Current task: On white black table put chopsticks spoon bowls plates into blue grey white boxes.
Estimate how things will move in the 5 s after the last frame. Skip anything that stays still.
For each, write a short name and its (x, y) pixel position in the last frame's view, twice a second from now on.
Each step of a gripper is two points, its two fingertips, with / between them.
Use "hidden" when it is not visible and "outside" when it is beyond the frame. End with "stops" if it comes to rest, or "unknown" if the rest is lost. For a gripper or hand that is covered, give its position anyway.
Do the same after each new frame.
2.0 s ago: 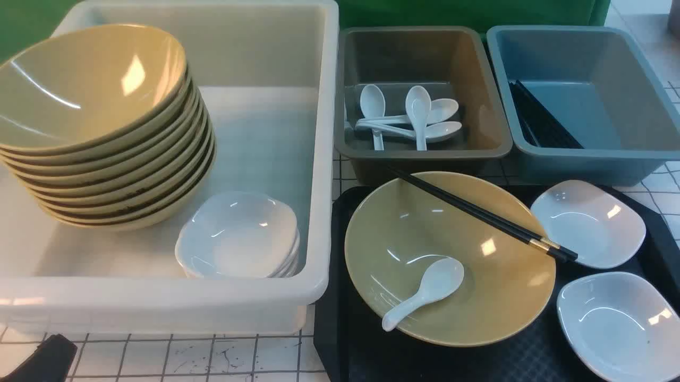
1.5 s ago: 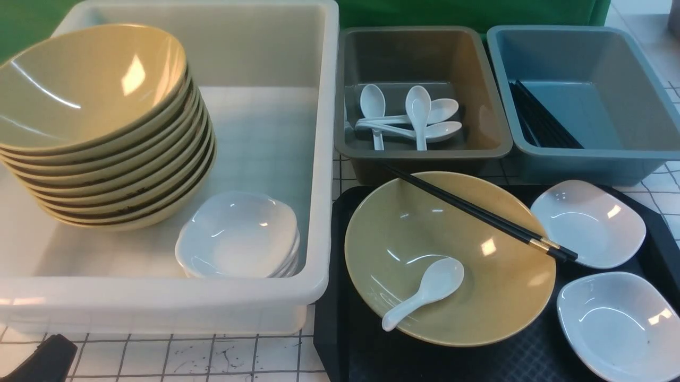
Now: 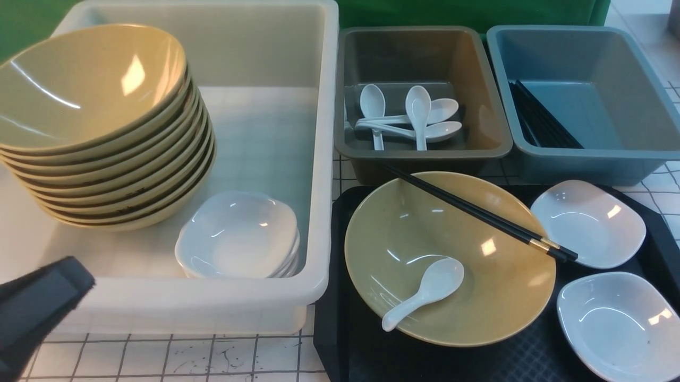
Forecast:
small white dish: (619, 328) (619, 328) (619, 328) (619, 328) (619, 328) (619, 328) (619, 325) (618, 317) (628, 324) (661, 348) (648, 297)
small white dish: (588, 224) (588, 224) (588, 224) (588, 224) (588, 224) (588, 224) (584, 222) (576, 217) (572, 214) stops
robot's left gripper: (80, 270)/(80, 270) (210, 291)/(210, 291) (275, 218)/(275, 218) (291, 207)/(291, 207) (331, 208)/(331, 208) (335, 220)/(335, 220) (336, 225)/(336, 225) (337, 227)/(337, 227) (336, 228)/(336, 228) (336, 228)/(336, 228) (327, 217)/(327, 217)
robot's right gripper: outside outside (640, 369)/(656, 359) (595, 377)/(616, 355) (564, 354)/(599, 321) (550, 348)/(582, 314) (542, 347)/(565, 319) (559, 343)/(567, 334) (575, 353)/(578, 349) (612, 375)/(616, 371) (655, 356)/(659, 352)

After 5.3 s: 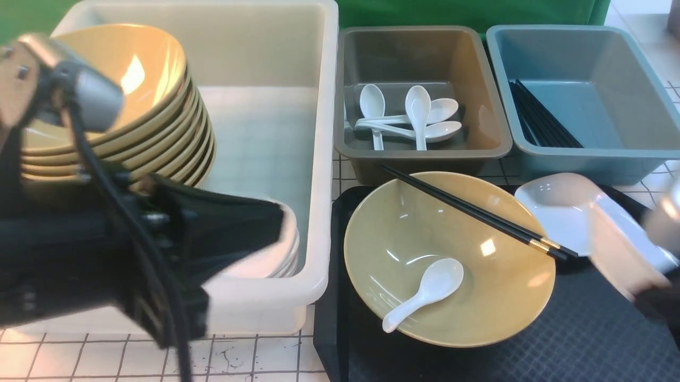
small white dish: (633, 255) (297, 155) (226, 197) (234, 198) (241, 226) (235, 236) stops
pair of black chopsticks: (481, 213) (481, 213) (481, 213) (481, 213) (481, 213) (481, 213) (481, 213) (481, 213) (481, 213) (488, 206) (554, 82)
robot's left gripper: (276, 220)/(276, 220) (41, 219)/(41, 219) outside outside outside (23, 260)/(23, 260) (193, 263)/(193, 263) (272, 240)/(272, 240) (274, 249)/(274, 249) (273, 259)/(273, 260) (258, 174)/(258, 174)
robot's right gripper: (613, 263)/(617, 258) (279, 160)/(281, 154) (207, 207)/(209, 202) (213, 213)/(215, 206) (218, 232)/(230, 199) (221, 115)/(238, 88) (511, 192)/(533, 165) (460, 207)/(486, 173) (456, 218)/(477, 186) (477, 224)/(481, 217) (544, 57)/(551, 55)

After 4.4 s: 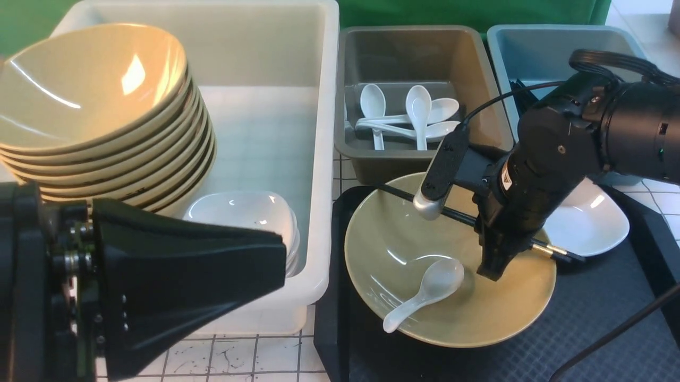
small white dish: (572, 214) (572, 214) (572, 214) (572, 214) (572, 214) (572, 214) (572, 214) (572, 214) (572, 212) (591, 232) (624, 214)
pair of black chopsticks: (479, 223) (545, 99) (560, 66) (560, 100) (562, 115) stops
robot's left gripper: (274, 253)/(274, 253) (260, 185)/(260, 185) (254, 85)/(254, 85) (259, 114)/(259, 114) (255, 134)/(255, 135) (264, 167)/(264, 167) stops
robot's right gripper: (475, 223)/(478, 216) (537, 72)/(544, 69) (558, 49)/(565, 49) (547, 60)/(578, 58) (568, 3)/(574, 2) (610, 222)/(621, 204) (560, 239)/(571, 205) (555, 245)/(563, 213) (557, 238)/(560, 221) (573, 231)/(574, 224) (643, 246)/(645, 242)

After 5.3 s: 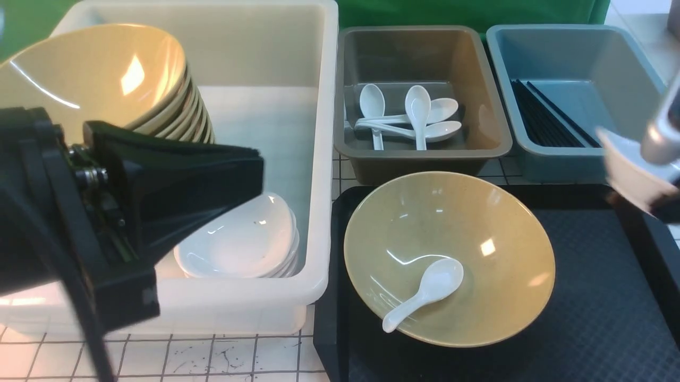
small white dish: (646, 174) (325, 140) (250, 187) (236, 215) (232, 227) (235, 228) hidden (235, 228) stops
white soup spoon: (427, 292) (427, 292) (427, 292) (427, 292) (427, 292) (427, 292) (427, 292) (428, 292) (436, 287) (458, 254) (455, 102)
robot's left gripper: (253, 167)/(253, 167) (60, 197)/(60, 197) outside outside outside (196, 256)/(196, 256) (378, 256)/(378, 256) (453, 303)/(458, 306) (411, 300)/(440, 321) (422, 298)/(426, 301) (435, 77)/(440, 77)
robot's right gripper: (646, 170)/(649, 165) (303, 140)/(304, 133) (229, 199)/(229, 194) (216, 225)/(222, 199) (196, 176)/(210, 134) (436, 139)/(445, 128) outside outside outside outside outside

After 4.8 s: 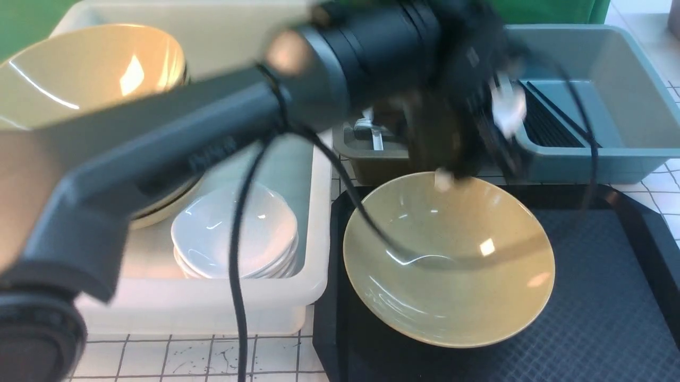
white soup spoon: (484, 132) (410, 57) (392, 109) (393, 109) (394, 108) hidden hidden (394, 108) stops
large tan bowl: (449, 259) (449, 259) (449, 259) (449, 259) (449, 252) (449, 219) (448, 185) (181, 75) (66, 58) (82, 79) (85, 81)
robot's left gripper: (458, 174)/(463, 176) (407, 72)/(412, 72) (381, 85)/(418, 83) (473, 161)/(474, 161) (508, 307)/(537, 331) (484, 305)/(496, 318) (594, 252)/(596, 253) (179, 13)/(181, 15) (141, 49)/(142, 50) (136, 36)/(179, 58) (91, 16)/(94, 15)

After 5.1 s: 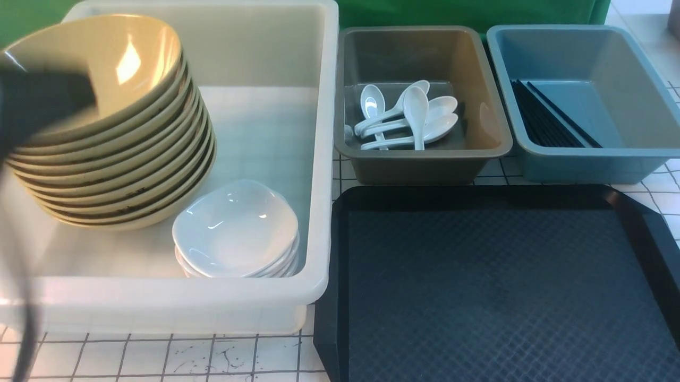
robot's left gripper: (91, 100)/(91, 100) (114, 259)/(114, 259) (144, 309)/(144, 309) (161, 375)/(161, 375) outside outside outside (61, 308)/(61, 308) (82, 347)/(82, 347) stops

